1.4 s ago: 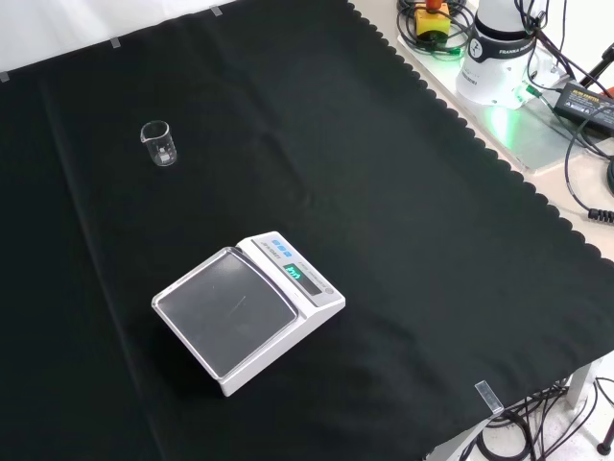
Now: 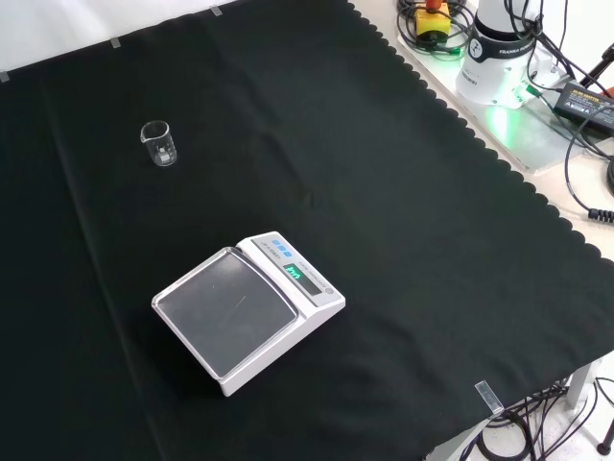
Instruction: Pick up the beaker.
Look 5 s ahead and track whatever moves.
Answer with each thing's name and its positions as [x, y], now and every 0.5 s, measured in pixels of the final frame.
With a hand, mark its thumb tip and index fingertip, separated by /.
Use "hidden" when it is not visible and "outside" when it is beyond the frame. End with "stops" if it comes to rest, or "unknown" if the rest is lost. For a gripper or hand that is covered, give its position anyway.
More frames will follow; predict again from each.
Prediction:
small clear glass beaker: [159, 144] [159, 144] [159, 144] [159, 144] [159, 144] [159, 144] [159, 145] [159, 146] [162, 149] [167, 148] [178, 131]
white robot hand: outside outside [137, 63]/[78, 30] [126, 95]/[70, 65] [147, 113]/[94, 85] [155, 135]/[107, 111] [161, 152]/[115, 128] [165, 159]/[117, 133] [172, 167]/[124, 140] [176, 168]/[140, 142] [188, 155]/[155, 131]

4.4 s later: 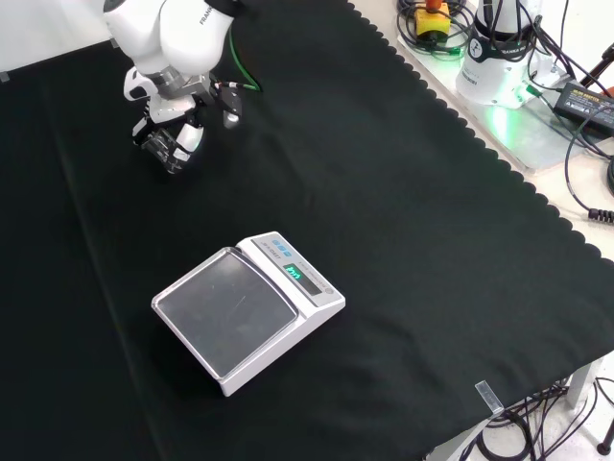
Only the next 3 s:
small clear glass beaker: [164, 150] [178, 143] [175, 82] [173, 46] hidden hidden hidden
white robot hand: [173, 169]/[136, 142] [189, 166]/[156, 143] [184, 109]/[149, 82] [180, 74]/[145, 45] outside outside outside

